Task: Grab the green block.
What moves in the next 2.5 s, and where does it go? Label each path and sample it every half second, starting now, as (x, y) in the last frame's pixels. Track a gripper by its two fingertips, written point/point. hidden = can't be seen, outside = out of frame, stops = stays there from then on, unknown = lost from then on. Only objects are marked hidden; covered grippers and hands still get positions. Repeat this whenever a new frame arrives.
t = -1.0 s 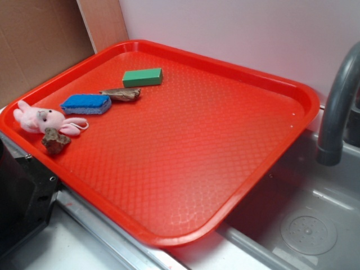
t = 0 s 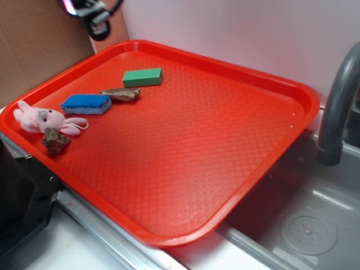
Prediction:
green block: (142, 78) (143, 78) (144, 79) (138, 68) (128, 50) (120, 36)
brown wood piece: (121, 94) (119, 95) (117, 96) (113, 97) (108, 98) (105, 98)
blue sponge: (86, 104) (86, 104) (86, 105) (83, 105) (77, 107) (73, 108)
robot's right gripper: (85, 17)/(106, 34) (122, 51)/(137, 69) (137, 68)/(150, 85) (135, 80)/(146, 97) (122, 76)/(134, 90) (101, 24)/(125, 37)

